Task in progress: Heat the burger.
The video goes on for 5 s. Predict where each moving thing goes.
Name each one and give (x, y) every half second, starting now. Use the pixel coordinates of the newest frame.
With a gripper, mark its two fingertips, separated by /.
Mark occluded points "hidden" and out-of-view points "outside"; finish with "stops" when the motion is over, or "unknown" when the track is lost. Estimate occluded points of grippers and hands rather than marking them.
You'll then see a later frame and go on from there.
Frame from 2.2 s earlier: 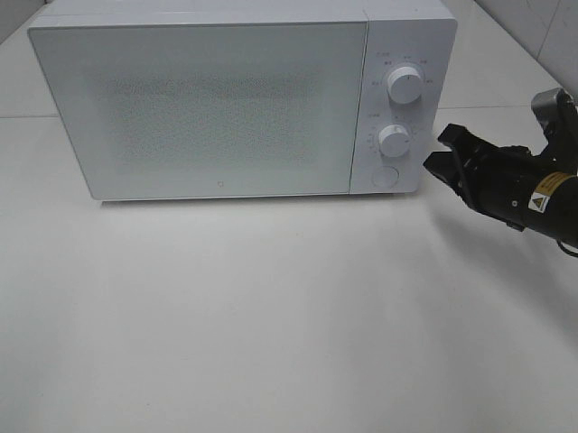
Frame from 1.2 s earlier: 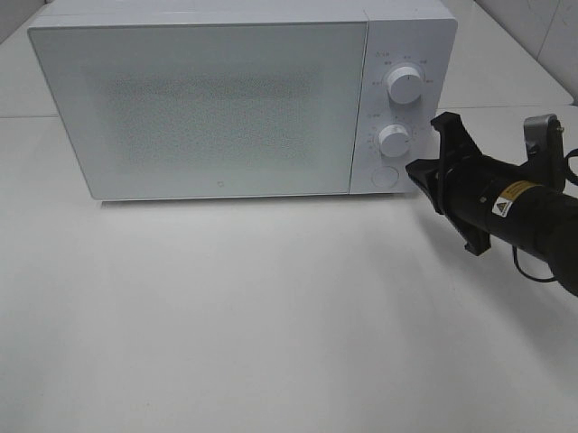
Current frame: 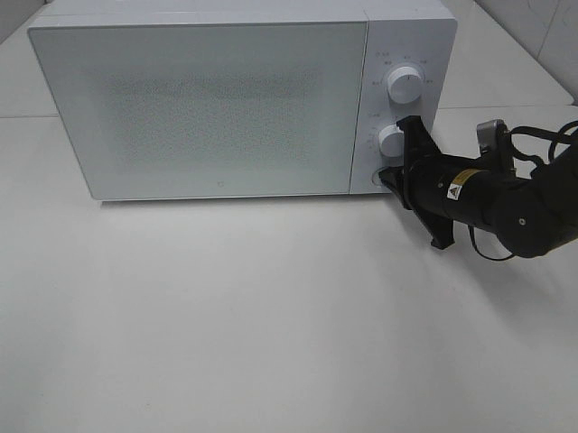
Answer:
white microwave door: (208, 111) (208, 111) (208, 111) (208, 111) (181, 158) (117, 193) (76, 206) stops
right gripper: (379, 172)/(380, 177) (374, 175)/(375, 179) (371, 177)/(372, 181) (370, 180)/(370, 184) (372, 176)/(372, 180) (374, 173)/(374, 178) (379, 185)/(377, 191) (379, 194)/(379, 201) (392, 205)/(394, 212) (455, 218)/(463, 232) (433, 243)/(441, 260)

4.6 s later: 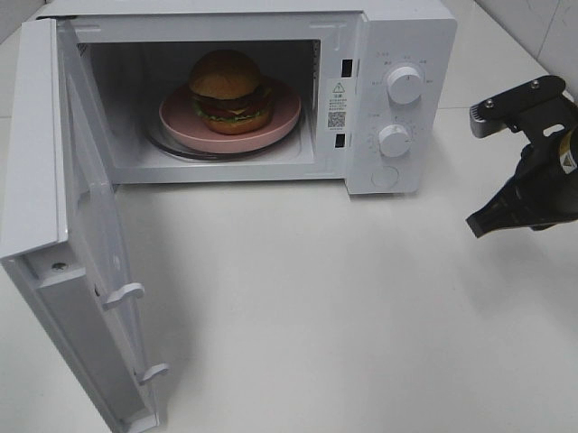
right gripper: (468, 220)/(477, 236) (424, 249)/(432, 266) (388, 242)/(396, 258) (318, 212)/(328, 228) (240, 218)/(252, 229) (210, 194)/(219, 205) (195, 166)/(202, 180) (207, 150)/(211, 175) (221, 143)/(225, 176) (233, 138)/(237, 170) (241, 140)/(244, 165)

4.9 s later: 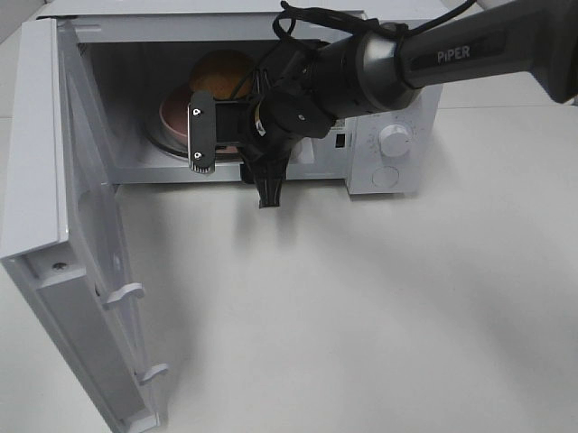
pink plate: (230, 115) (235, 117) (239, 120) (237, 124) (235, 128) (238, 139) (261, 171) (300, 201) (373, 222) (460, 229) (522, 231)
burger: (230, 93) (236, 94) (240, 95) (238, 99) (235, 102) (239, 111) (263, 139) (305, 167) (383, 188) (473, 196) (535, 202)
right gripper: (240, 139)/(244, 166) (243, 143)/(245, 161) (246, 148)/(247, 158) (247, 152)/(248, 162) (251, 156)/(252, 166) (262, 165)/(265, 175) (300, 197)/(303, 207) (356, 229)/(359, 239) (445, 251)/(447, 262) (529, 262)/(530, 273) (562, 268)/(562, 279)

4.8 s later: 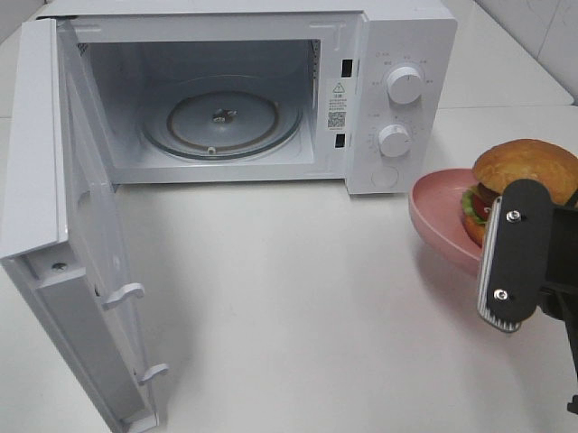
pink plate: (510, 229) (541, 233) (571, 236) (546, 240) (541, 243) stops
burger: (525, 199) (551, 207) (576, 215) (561, 217) (556, 221) stops
right gripper: (564, 269)/(564, 280) (559, 267)/(557, 277) (553, 264)/(550, 274) (516, 257)/(510, 270) (500, 239)/(490, 259) (464, 236)/(482, 235) (454, 220)/(535, 202) outside outside outside outside

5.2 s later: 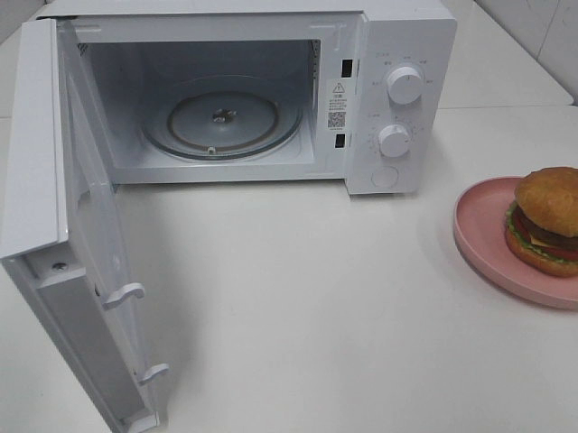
white microwave door: (76, 206) (76, 206) (76, 206) (76, 206) (76, 206) (76, 206) (80, 205) (109, 197) (152, 179) (201, 139) (208, 115)
left gripper: outside outside outside outside outside outside outside (48, 163)/(34, 129) (107, 162)/(85, 122) (187, 158)/(165, 116) (286, 133)/(262, 91)

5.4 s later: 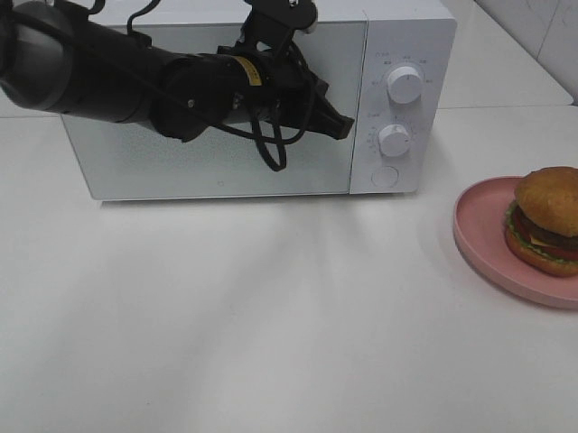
left gripper: (350, 128)/(326, 88) (352, 113)/(318, 78) (291, 86)/(256, 92) outside outside outside outside outside outside outside outside

